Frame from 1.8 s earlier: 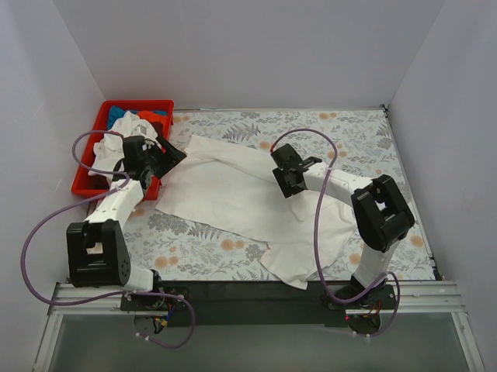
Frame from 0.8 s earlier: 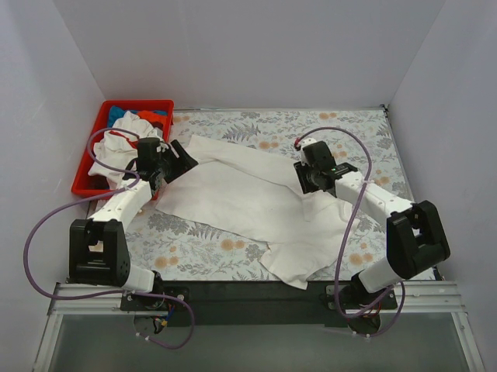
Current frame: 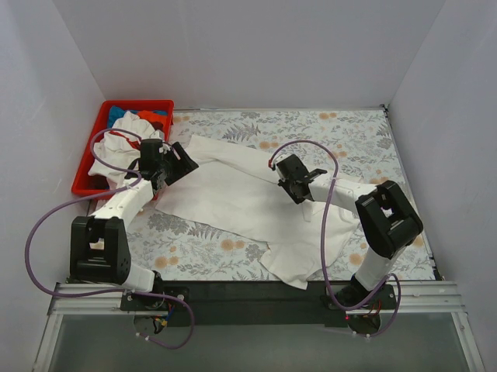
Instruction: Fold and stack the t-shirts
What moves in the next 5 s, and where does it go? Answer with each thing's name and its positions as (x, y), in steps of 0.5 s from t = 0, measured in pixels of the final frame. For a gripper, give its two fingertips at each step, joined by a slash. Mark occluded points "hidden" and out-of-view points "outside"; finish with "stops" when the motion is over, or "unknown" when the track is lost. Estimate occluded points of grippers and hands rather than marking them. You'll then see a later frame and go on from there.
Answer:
white t-shirt: (264, 203) (264, 203) (264, 203) (264, 203) (264, 203) (264, 203) (264, 203) (264, 203) (268, 202) (279, 194) (288, 185)
robot's left gripper: (184, 174)/(198, 165) (185, 175)/(198, 166) (186, 177)/(199, 168) (186, 178)/(199, 169) (187, 178)/(201, 169) (188, 178)/(202, 170) (189, 178)/(203, 170) (188, 167)/(203, 159) (191, 151)/(204, 144) (195, 150)/(207, 144) (199, 155)/(212, 148)
robot's right gripper: (299, 196)/(303, 193) (294, 191)/(294, 191) (277, 187)/(277, 187) (273, 193)/(280, 191) (297, 201)/(300, 200) (296, 212)/(299, 212) (296, 220)/(299, 219) (319, 187)/(326, 188) (342, 184)/(347, 188) (355, 157)/(359, 161) (364, 152)/(371, 156)

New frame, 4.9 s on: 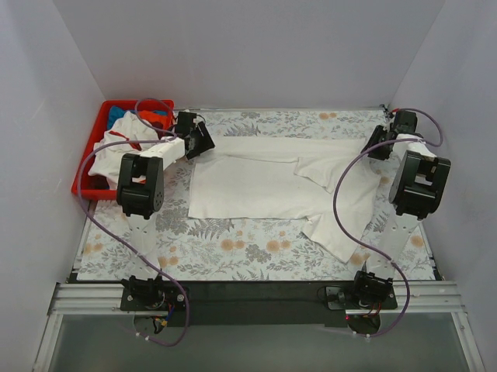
robot's right gripper: (363, 152)/(369, 155) (351, 168)/(355, 171) (346, 171)/(348, 174) (347, 170)/(348, 171) (350, 173)/(350, 173) (355, 175)/(355, 175) (342, 176)/(344, 178) (329, 182)/(331, 184) (340, 187)/(342, 189) stops

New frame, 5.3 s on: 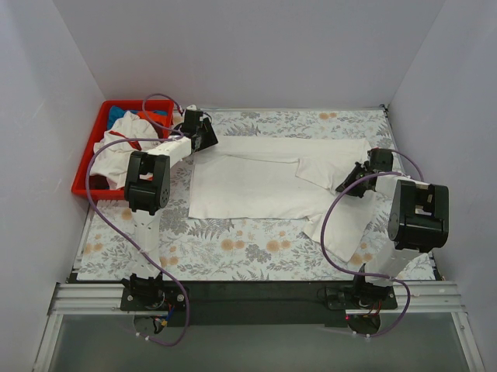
white t-shirt: (288, 185) (288, 185) (288, 185) (288, 185) (288, 185) (288, 185) (285, 188) (280, 192) stops
robot's left gripper: (201, 147)/(214, 141) (201, 147)/(214, 142) (201, 147)/(215, 141) (198, 154)/(214, 148) (186, 198)/(204, 191) (185, 218)/(198, 211) (183, 220)/(185, 219) (178, 230)/(180, 229) (177, 229)/(178, 228) (176, 228)/(178, 227) (175, 225)/(176, 224)
robot's right gripper: (338, 189)/(338, 189) (343, 190)/(343, 190) (345, 191)/(349, 193) (350, 181)/(359, 186) (330, 182)/(340, 184) (322, 197)/(333, 198) (324, 197)/(334, 198) (342, 203)/(355, 206) (359, 208)/(368, 213) (362, 213)/(365, 215) (367, 216)/(367, 216)

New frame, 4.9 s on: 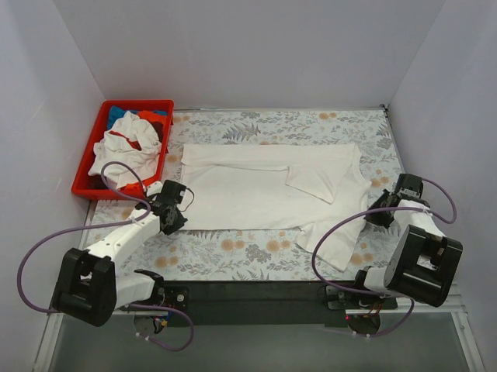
white t-shirt: (280, 194) (279, 185) (277, 176) (276, 174) (276, 174) (276, 174) (276, 174) (276, 172) stops
robot's left gripper: (175, 227)/(177, 226) (175, 207)/(176, 206) (175, 185)/(177, 183) (177, 182)/(180, 179) (172, 175)/(188, 166) (176, 198)/(194, 192) (175, 194)/(193, 188) (174, 195)/(192, 189) (174, 197)/(192, 191) (182, 197)/(196, 192) (199, 188)/(210, 185)
robot's right gripper: (366, 218)/(366, 218) (368, 191)/(368, 191) (366, 173)/(366, 173) (364, 176)/(365, 177) (351, 162)/(363, 166) (325, 207)/(338, 209) (329, 210)/(331, 211) (329, 175)/(329, 175) (319, 139)/(319, 139) (335, 146)/(342, 147) (329, 178)/(336, 180)

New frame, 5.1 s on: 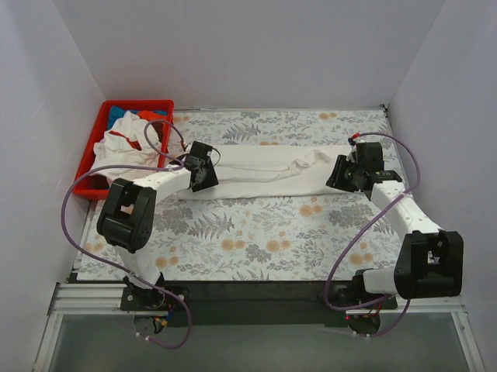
white t-shirt: (275, 170) (274, 170) (274, 170) (276, 171) (282, 173) (283, 174) (280, 177) (269, 186) stops
robot's left gripper: (203, 187)/(213, 183) (202, 169)/(211, 165) (183, 184)/(194, 178) (177, 194)/(185, 189) (167, 220)/(179, 212) (190, 188)/(203, 181) (192, 195)/(202, 188) (173, 217)/(187, 207) (248, 180)/(261, 173) (284, 179)/(295, 172) (293, 180)/(302, 174)
robot's right gripper: (327, 183)/(334, 184) (335, 179)/(341, 182) (351, 176)/(354, 179) (363, 185)/(366, 189) (372, 188)/(377, 192) (340, 171)/(346, 174) (339, 187)/(345, 191) (330, 184)/(336, 187) (327, 176)/(335, 180) stops

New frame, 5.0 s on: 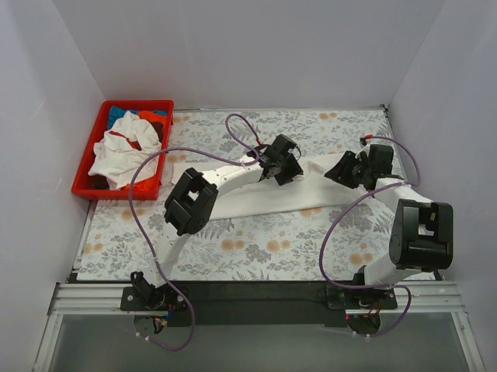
robot's left gripper: (292, 180)/(302, 174) (292, 182)/(297, 178) (290, 180)/(291, 179) (290, 180)/(292, 179) (290, 180)/(291, 179) (289, 181)/(290, 179) (288, 181)/(289, 180) (286, 183)/(294, 178) (282, 184)/(292, 177) (225, 169)/(236, 164) (195, 183)/(206, 179)
robot's right gripper: (326, 174)/(333, 178) (325, 175)/(331, 179) (322, 164)/(328, 168) (320, 168)/(324, 172) (321, 169)/(321, 170) (324, 169)/(324, 169) (332, 162)/(332, 162) (333, 156)/(338, 158) (321, 155)/(325, 158) (318, 179)/(323, 183) (319, 186)/(324, 190)

